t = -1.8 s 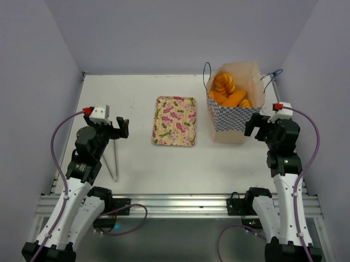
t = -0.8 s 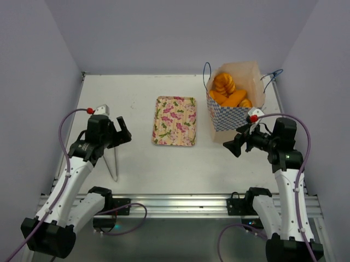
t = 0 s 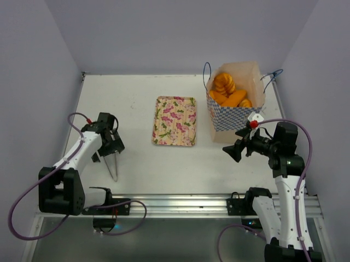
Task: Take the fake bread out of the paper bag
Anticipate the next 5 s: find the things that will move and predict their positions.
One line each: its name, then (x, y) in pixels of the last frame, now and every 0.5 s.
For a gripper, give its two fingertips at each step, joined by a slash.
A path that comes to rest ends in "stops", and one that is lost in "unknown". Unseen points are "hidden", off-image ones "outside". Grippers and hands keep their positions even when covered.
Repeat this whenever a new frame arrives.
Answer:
metal tongs: (109, 153) (109, 153) (114, 150) (124, 139) (144, 112) (152, 107) (154, 109) (152, 112) (150, 114) stops
robot's left gripper: (101, 161)/(119, 153) (104, 166)/(120, 159) (114, 161)/(118, 159) (129, 141)/(129, 141) (150, 121)/(153, 121) (152, 117)/(155, 118) (150, 118)/(153, 120) (147, 119)/(150, 121) (144, 121)/(148, 123) stops
robot's right gripper: (223, 148)/(235, 133) (223, 149)/(234, 134) (223, 149)/(234, 134) (223, 149)/(235, 134) (224, 147)/(236, 134) (230, 126)/(243, 111) (231, 117)/(246, 104) (243, 98)/(263, 92) (257, 98)/(273, 98) (259, 95)/(266, 95) (263, 91)/(263, 91)

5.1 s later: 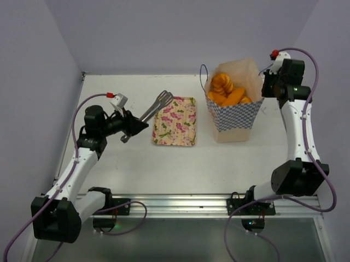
metal tongs: (149, 115) (149, 115) (152, 112) (171, 125) (181, 134) (184, 137) (186, 134) (189, 133) (191, 131) stops
blue checkered paper bag: (234, 101) (243, 104) (239, 108) (234, 117) (232, 120) stops
braided bread loaf: (222, 86) (226, 96) (223, 101) (219, 110) (217, 113) (216, 114) stops
long baguette: (233, 99) (241, 105) (240, 110) (235, 120) (234, 123) stops
orange bread slice: (218, 99) (227, 110) (226, 116) (224, 122) stops
small croissant: (245, 103) (253, 99) hidden hidden hidden hidden hidden hidden hidden hidden hidden
robot's left gripper: (144, 122)/(148, 125) (143, 122)/(148, 125) (147, 121)/(150, 124) (167, 129)/(170, 133) (176, 145)/(180, 148) (180, 141)/(185, 144) (180, 139)/(187, 141) (182, 138)/(189, 140) (185, 137)/(193, 138) (189, 136)/(195, 137) (189, 135)/(194, 136)
robot's right gripper: (264, 89)/(264, 89) (267, 74)/(267, 74) (252, 99)/(252, 99) (236, 114)/(236, 114) (238, 114)/(238, 114) (236, 118)/(236, 118) stops

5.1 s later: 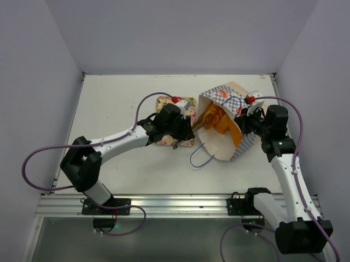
metal tongs: (193, 130) (186, 135) (179, 138) (166, 141) (154, 133) (157, 131) (157, 137) (156, 138) (158, 141) (162, 144) (164, 147)
blue checkered paper bag: (231, 120) (235, 119) (239, 118) (243, 116) (248, 115) stops
braided bread loaf: (214, 114) (213, 117) (212, 118) (199, 119) (182, 107) (180, 109) (178, 113) (176, 112) (177, 115) (180, 117) (181, 119)
long baguette: (234, 124) (236, 124) (240, 123) (244, 121) (247, 121) stops
orange bread slice: (223, 124) (225, 124) (229, 123) (233, 121) (237, 121) stops
robot's left gripper: (189, 135)/(194, 136) (181, 142)/(186, 143) (176, 144)/(179, 145) (164, 149)/(168, 151) (151, 138)/(155, 139) (154, 136)/(158, 136) (156, 143)/(159, 142) (156, 145)/(158, 143) (159, 148)/(160, 145) (164, 150)/(165, 148) (166, 154)/(167, 151)
robot's right gripper: (235, 119)/(235, 119) (240, 116)/(240, 116) (244, 114)/(244, 114) (249, 113)/(249, 113) stops

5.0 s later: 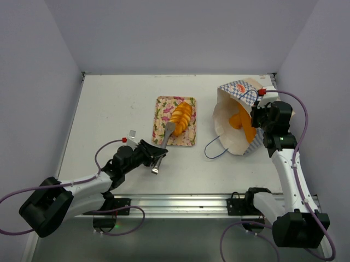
metal tongs: (164, 147) (167, 150) (169, 154) (172, 155) (169, 153) (167, 149) (186, 150) (212, 146) (218, 143) stops
blue checkered paper bag: (247, 115) (247, 115) (247, 115) (247, 115) (247, 115) (247, 115) (243, 117) (239, 120) stops
braided bread loaf: (180, 119) (182, 121) (184, 124) (186, 127) stops
long baguette: (247, 121) (247, 121) (247, 121) (247, 121) (247, 121) (246, 121) (242, 122) (239, 125) stops
orange bread slice: (237, 121) (237, 121) (237, 121) (237, 121) (237, 121) (236, 121) (233, 123) (230, 125) stops
robot's left gripper: (165, 154)/(167, 151) (168, 158)/(170, 154) (170, 162)/(172, 158) (171, 163)/(174, 159) (169, 161)/(172, 157) (166, 157)/(169, 155) (183, 156)/(186, 157) (208, 151)/(213, 153) (214, 147)/(220, 149) stops
robot's right gripper: (252, 112)/(252, 112) (252, 112)/(252, 112) (252, 112)/(252, 112) (252, 112)/(252, 112) (251, 112)/(251, 112) (251, 112)/(251, 112) (246, 113)/(246, 113) (240, 120)/(240, 120) (239, 122)/(239, 122) stops

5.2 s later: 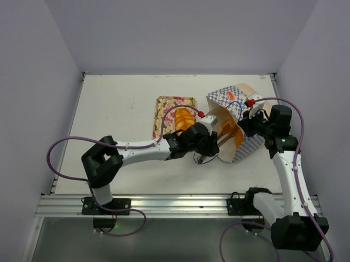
metal tongs: (219, 142) (221, 142) (224, 142) (221, 143) (220, 144) (218, 146) (212, 146) (207, 147) (198, 153) (189, 157) (178, 155)
blue checkered paper bag: (238, 121) (238, 121) (238, 121) (237, 121) (237, 121) (237, 122) (237, 122) (239, 122) (242, 120) (247, 119) (253, 117)
long baguette: (238, 126) (238, 126) (237, 126) (233, 129) (232, 131) (231, 135) (226, 135) (223, 135) (219, 137) (214, 140) (204, 135)
orange bread slice: (229, 126) (229, 126) (229, 126) (229, 126) (229, 126) (230, 127) (231, 126) (232, 126) (236, 125) (239, 123) (243, 121)
small orange bun: hidden hidden hidden (240, 134) (240, 134) (240, 134) (241, 134) (242, 134) (246, 134) (251, 132) (255, 132)
robot's left gripper: (212, 148)/(219, 150) (215, 148)/(221, 151) (217, 148)/(224, 150) (216, 149)/(221, 150) (216, 150)/(220, 151) (214, 151)/(218, 152) (208, 148)/(213, 149) (202, 152)/(205, 153) (193, 157)/(197, 159) (184, 161)/(188, 164) (174, 162)/(178, 164)
robot's right gripper: (238, 123)/(238, 123) (238, 123)/(238, 123) (238, 123)/(238, 123) (237, 123)/(237, 123) (237, 123)/(237, 123) (237, 124)/(237, 124) (238, 124)/(238, 124) (240, 121)/(240, 121) (244, 119)/(244, 119) (252, 117)/(252, 117) (257, 115)/(257, 115)

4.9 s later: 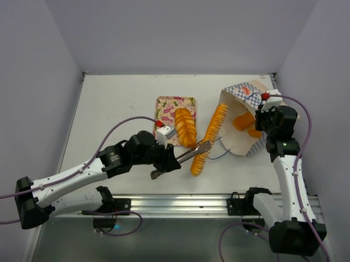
metal tongs: (182, 159) (166, 140) (155, 130) (154, 133) (154, 135) (154, 135) (153, 133) (149, 129) (171, 134) (200, 145) (203, 135)
blue checkered paper bag: (253, 117) (252, 117) (251, 118) (251, 118) (251, 118) (251, 118) (251, 118) (251, 118) (244, 119) (238, 122) (237, 122)
long baguette: (209, 140) (185, 120) (171, 112) (170, 117) (170, 120) (169, 120) (167, 121) stops
orange bread slice: (243, 121) (244, 121) (244, 121) (244, 121) (244, 121) (244, 121) (244, 121) (244, 121) (239, 122) (232, 125) (231, 125)
small orange bun: (255, 132) (255, 132) (255, 132) (255, 132) (255, 132) (255, 132) (255, 132) (255, 132) (250, 132) (243, 134) (243, 134)
robot's left gripper: (177, 164)/(181, 166) (162, 144)/(165, 145) (154, 133)/(157, 133) (152, 139)/(154, 138) (152, 141)/(155, 140) (151, 142)/(155, 141) (148, 140)/(154, 139) (145, 135)/(151, 134) (164, 138)/(168, 139) (192, 151)/(197, 154) (201, 138)/(207, 141)
robot's right gripper: (256, 115)/(256, 115) (257, 115)/(257, 115) (257, 115)/(257, 115) (256, 116)/(256, 116) (256, 116)/(256, 116) (256, 116)/(256, 116) (256, 116)/(256, 116) (256, 116)/(256, 116) (248, 118)/(248, 118) (239, 125)/(239, 125) (239, 125)/(239, 125)

